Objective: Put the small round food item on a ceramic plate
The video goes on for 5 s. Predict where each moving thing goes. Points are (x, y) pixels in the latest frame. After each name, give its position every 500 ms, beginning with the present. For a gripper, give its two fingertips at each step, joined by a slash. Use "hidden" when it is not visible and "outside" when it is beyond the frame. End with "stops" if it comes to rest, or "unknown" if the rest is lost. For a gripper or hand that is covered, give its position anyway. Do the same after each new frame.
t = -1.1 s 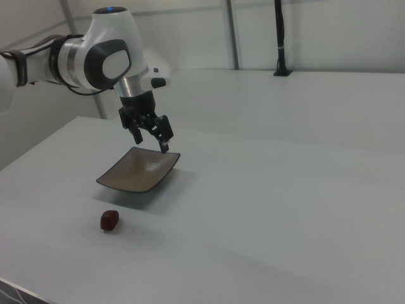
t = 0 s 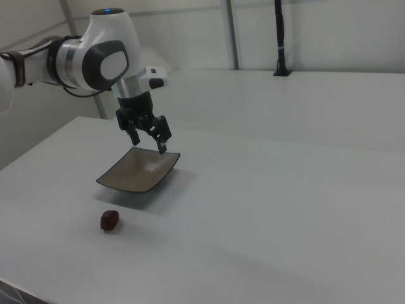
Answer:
small reddish-brown food item: (109, 220) (109, 220) (109, 220) (109, 220) (109, 220) (109, 220) (110, 217) (111, 212) (117, 190) (129, 170) (146, 172)
gripper: (165, 152)/(141, 145) (164, 156)/(139, 149) (141, 174)/(116, 169) (135, 190)/(110, 186) (132, 203)/(107, 199) (130, 214)/(105, 210) (124, 222)/(109, 220) (122, 220)/(112, 218) (125, 189)/(114, 188) (140, 165)/(130, 164) (155, 167)/(145, 163)

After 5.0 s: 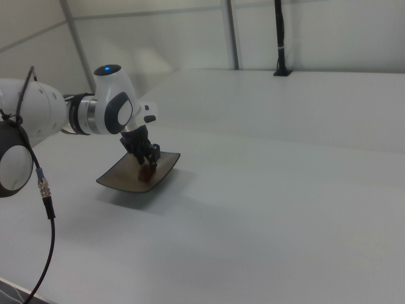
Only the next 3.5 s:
gripper: (156, 167)/(145, 163) (163, 168)/(143, 162) (152, 169)/(131, 166) (134, 157)/(111, 154) (148, 153)/(125, 143) (153, 154)/(128, 145) (171, 159)/(147, 150) (176, 159)/(150, 152)

